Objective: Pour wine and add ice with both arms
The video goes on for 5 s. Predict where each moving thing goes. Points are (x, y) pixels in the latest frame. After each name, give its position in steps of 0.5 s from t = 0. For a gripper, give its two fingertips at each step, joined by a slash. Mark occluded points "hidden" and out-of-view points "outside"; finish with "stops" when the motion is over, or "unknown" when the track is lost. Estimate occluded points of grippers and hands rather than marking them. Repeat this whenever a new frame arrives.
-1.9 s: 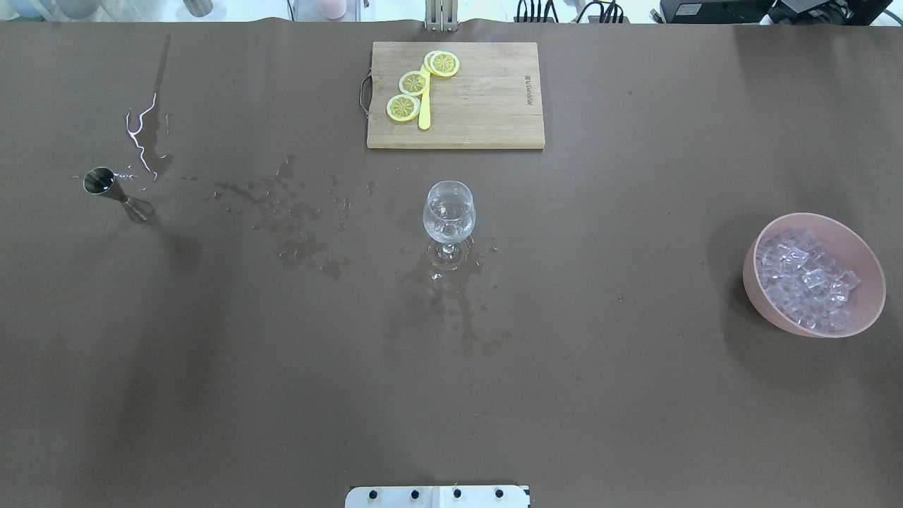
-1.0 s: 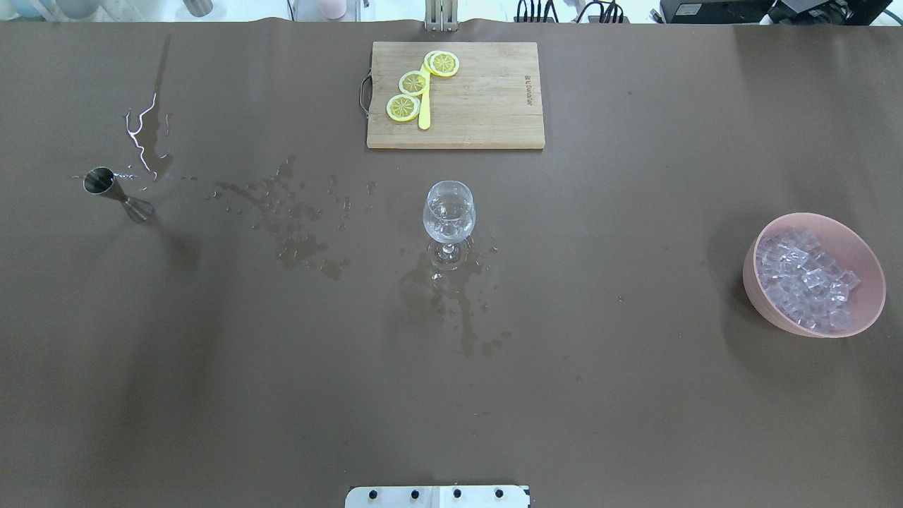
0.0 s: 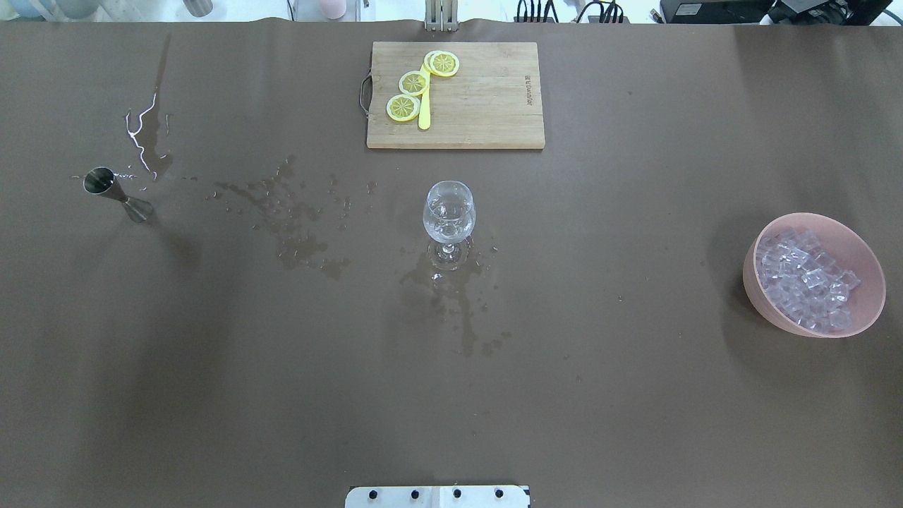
robot's left gripper: outside outside outside outside outside/(34, 186) (46, 217)/(101, 211) (70, 213)/(124, 206) (78, 200)/(130, 193) (90, 197)/(140, 190) stops

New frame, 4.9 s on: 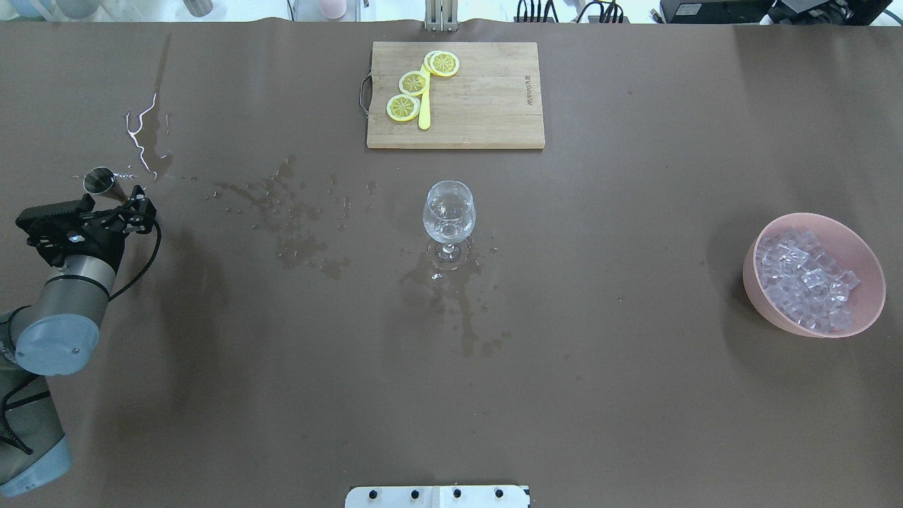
steel jigger: (119, 195) (119, 195) (119, 195) (119, 195) (133, 177) (150, 160) (193, 139) (236, 122) (281, 128) (325, 139) (344, 156)
robot's left gripper: (93, 196)/(140, 189) (93, 193)/(140, 186) (99, 192)/(141, 185) (109, 188)/(134, 184) (123, 181)/(136, 179) (154, 150)/(168, 150) (210, 122)/(224, 123) (241, 113)/(255, 115) (291, 123)/(304, 126) (339, 136)/(352, 139) (352, 155)/(364, 159)

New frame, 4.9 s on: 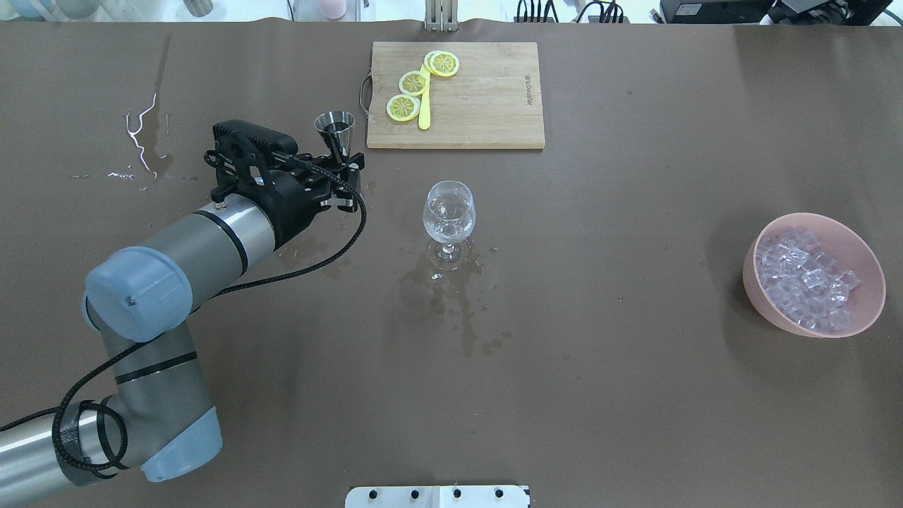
steel jigger: (343, 154) (354, 167) (371, 180) (388, 193) (400, 212) (414, 218) (426, 221) stops
robot's left gripper: (351, 154)/(364, 158) (361, 167)/(373, 172) (375, 180)/(387, 186) (392, 196)/(404, 202) (403, 218)/(415, 224) (422, 221)/(435, 227) (428, 227)/(442, 235) (427, 225)/(440, 233) (418, 217)/(431, 224) (416, 216)/(429, 224) (419, 224)/(432, 232)

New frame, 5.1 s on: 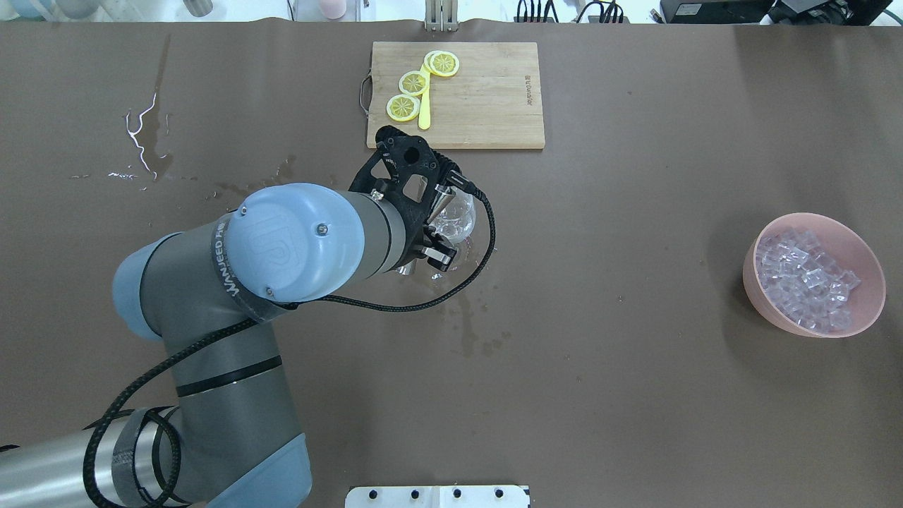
steel jigger: (426, 229) (425, 227) (423, 226) (420, 223) (417, 221) (415, 217) (414, 213) (413, 208) (413, 205) (411, 202) (400, 198)
robot's left gripper: (418, 225)/(431, 233) (418, 225)/(431, 233) (422, 219)/(435, 227) (417, 227)/(431, 235) (414, 224)/(428, 233) (405, 211)/(418, 220) (406, 208)/(420, 218) (396, 204)/(409, 215) stops

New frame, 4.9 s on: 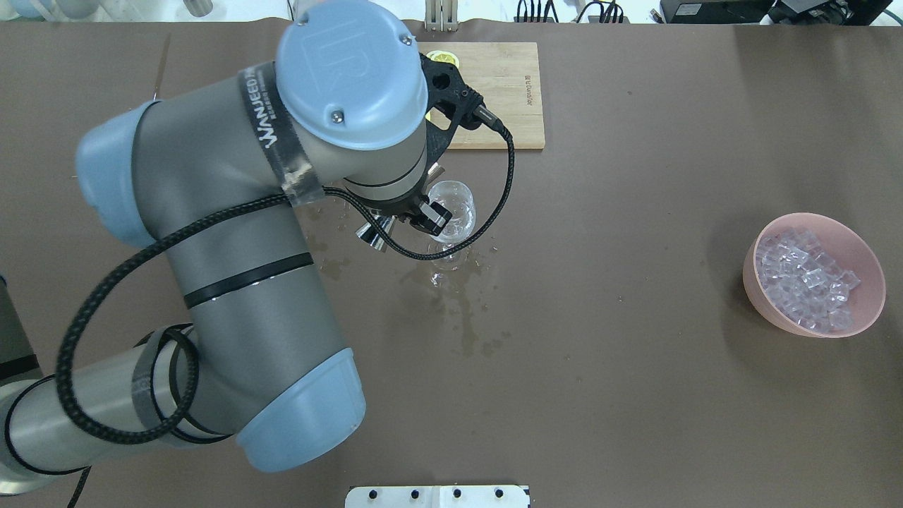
steel jigger: (404, 205) (376, 157) (322, 115) (233, 108) (172, 119) (158, 143) (187, 168) (195, 179) (194, 189) (196, 199) (199, 208)
robot's left gripper: (393, 205)/(407, 214) (382, 165)/(397, 173) (325, 114)/(341, 117) (237, 104)/(252, 102) (165, 116)/(179, 110) (157, 140)/(170, 134) (197, 167)/(208, 160) (192, 174)/(204, 166) (186, 186)/(198, 179) (186, 198)/(197, 192) (191, 204)/(202, 198)

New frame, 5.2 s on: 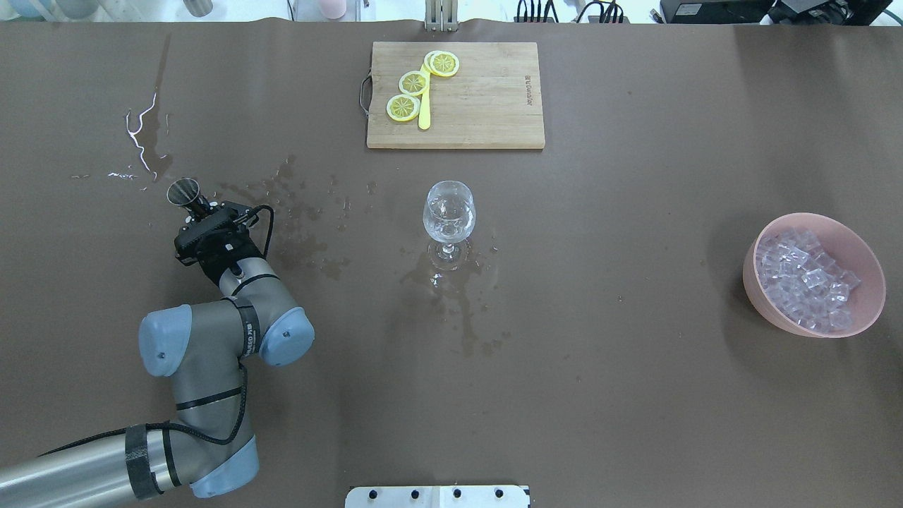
robot's left gripper: (192, 206)/(203, 199) (192, 207)/(203, 200) (186, 209)/(203, 199) (182, 212)/(206, 198) (166, 224)/(215, 197) (161, 222)/(211, 195) (147, 218)/(200, 189) (138, 206)/(197, 177) (118, 170)/(190, 150) (82, 115)/(164, 115) (19, 53)/(104, 75)

